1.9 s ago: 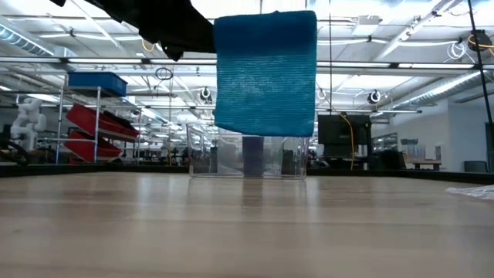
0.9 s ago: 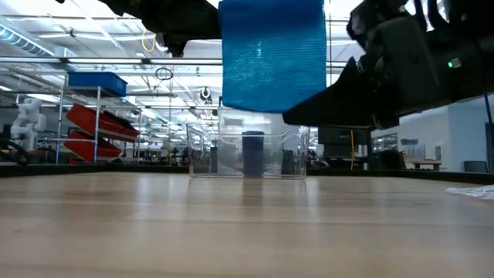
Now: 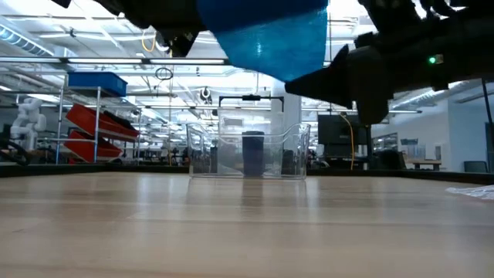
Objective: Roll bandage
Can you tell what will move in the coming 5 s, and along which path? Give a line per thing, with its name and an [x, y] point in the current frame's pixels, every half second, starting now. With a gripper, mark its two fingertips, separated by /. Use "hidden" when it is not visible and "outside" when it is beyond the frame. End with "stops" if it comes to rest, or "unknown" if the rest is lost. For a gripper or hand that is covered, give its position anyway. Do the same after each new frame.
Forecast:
blue bandage roll: [265, 25] [253, 34] [248, 36] [250, 34] [255, 34] [259, 36] [256, 38] [256, 41] stops
robot's left gripper: [225, 20]/[224, 20] [207, 51]/[207, 51] [209, 61]/[209, 61] [216, 57]/[216, 57] [222, 50]/[222, 50] [224, 50]/[224, 49] [223, 52]/[223, 51] [223, 52]/[222, 51] [222, 53]/[222, 53] [220, 55]/[220, 55] [222, 51]/[221, 50]
robot's right gripper: [289, 89]/[289, 89] [269, 24]/[269, 24] outside outside outside outside outside [240, 5]/[244, 3] [244, 22]/[245, 22] [252, 17]/[252, 17] [239, 17]/[239, 17]

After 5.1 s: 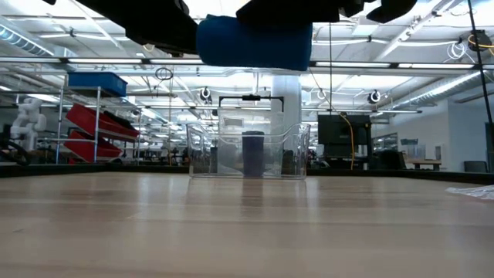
blue bandage roll: [254, 43] [253, 39] [252, 22] [252, 19] [251, 17] [259, 14] [271, 22] [280, 48] [278, 92] [277, 136] [172, 176]
robot's left gripper: [221, 51]/[221, 50] [220, 52]/[220, 52] [217, 39]/[217, 39] [214, 30]/[213, 29] [218, 35]/[218, 35] [223, 37]/[222, 37] [234, 52]/[234, 51] [211, 106]/[211, 105] [223, 72]/[223, 69] [222, 56]/[222, 53] [219, 60]/[219, 59]
robot's right gripper: [240, 20]/[240, 20] outside outside [317, 3]/outside [304, 8]/[302, 2] [302, 4]/outside [297, 1]/[297, 1] [318, 23]/[318, 23] [350, 133]/[350, 132] [330, 190]/[328, 175] [362, 190]/[351, 169]

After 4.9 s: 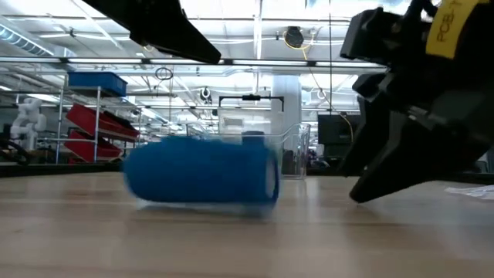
blue bandage roll: [201, 172] [54, 189] [2, 232] [6, 230] stops
clear plastic zip bag: [480, 192] [480, 192] [480, 192] [480, 192] [480, 192] [467, 161] [454, 130] [367, 131] [317, 130] [305, 126] [298, 123]
robot's left gripper: [219, 60]/[219, 58] [219, 61]/[219, 59] [205, 75]/[201, 74] [174, 44]/[168, 39] [176, 40]/[171, 34] [175, 46]/[171, 40] [185, 54]/[184, 48] [211, 40]/[214, 31] [217, 31]/[220, 20] [226, 47]/[228, 40] [227, 48]/[227, 39]
robot's right gripper: [355, 199]/[344, 177] [426, 145]/[414, 128] outside outside outside outside [420, 127]/[420, 127] [297, 86]/[297, 86] [256, 75]/[256, 75] [243, 55]/[243, 55] [243, 55]/[243, 55]

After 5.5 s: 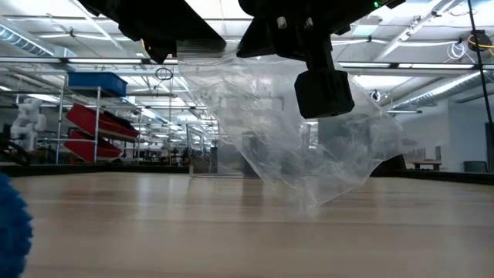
clear plastic zip bag: [292, 120] [287, 112] [266, 105] [238, 119] [235, 122] [230, 113] [225, 105] [228, 106] [224, 107] [214, 109] [205, 114]
robot's left gripper: [224, 53]/[225, 48] [223, 53]/[223, 53] [216, 42]/[216, 42] outside outside [211, 18]/[205, 2] [210, 38]/[202, 24] [210, 50]/[207, 44] [206, 57]/[206, 57] [205, 14]/[205, 14] [193, 64]/[193, 64]
robot's right gripper: [242, 51]/[242, 51] [238, 38]/[238, 38] [238, 36]/[238, 36] [209, 99]/[209, 99] [218, 119]/[218, 119] [209, 70]/[209, 70] [196, 60]/[196, 60] [195, 53]/[195, 53] [203, 59]/[203, 59] [208, 61]/[209, 61] outside/[182, 49]

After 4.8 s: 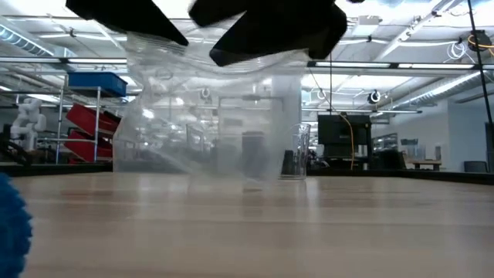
blue bandage roll: [8, 230] [8, 230] [8, 230] [8, 230] [9, 230] [19, 225] [71, 198] [71, 202] [69, 205] [71, 204] [69, 192]
clear plastic zip bag: [208, 110] [200, 119] [192, 129] [189, 134] stops
robot's left gripper: [189, 47]/[189, 47] [182, 86]/[182, 86] [179, 97]/[179, 97] [168, 104]/[168, 104] [168, 104]/[168, 104] stops
robot's right gripper: [198, 25]/[214, 58] outside/[125, 96] outside/[63, 114] outside outside outside [127, 72]/[127, 72] outside outside/[142, 150] [26, 183]/[143, 205] [69, 239]/[125, 238]

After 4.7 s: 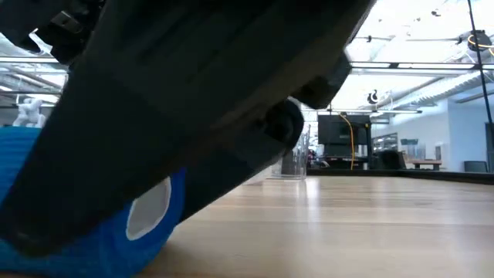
blue bandage roll: [71, 203] [68, 184] [124, 158] [181, 132] [237, 107] [236, 144] [243, 141] [249, 117] [252, 93] [247, 95] [246, 97]
clear plastic zip bag: [189, 136] [189, 136] [190, 134] [192, 131] [193, 129] [215, 131] [239, 116] [259, 94] [277, 79] [278, 85] [272, 84]
robot's left gripper: [166, 107]/[166, 107] [165, 107]/[165, 107] [180, 96]/[180, 96] [196, 86]/[196, 86] [226, 101]/[226, 101] [232, 99]/[232, 99] [227, 83]/[227, 83] outside [252, 1]/[252, 1] [250, 10]/[250, 10] [250, 12]/[250, 12]
robot's right gripper: [32, 244]/[139, 240] [96, 217]/[123, 218] [273, 60]/[276, 66] [307, 105]/[311, 104] [261, 114]/[267, 114] [257, 118]/[271, 118] [328, 43]/[323, 40] outside outside [328, 4]/[320, 3] [291, 10]/[295, 8]

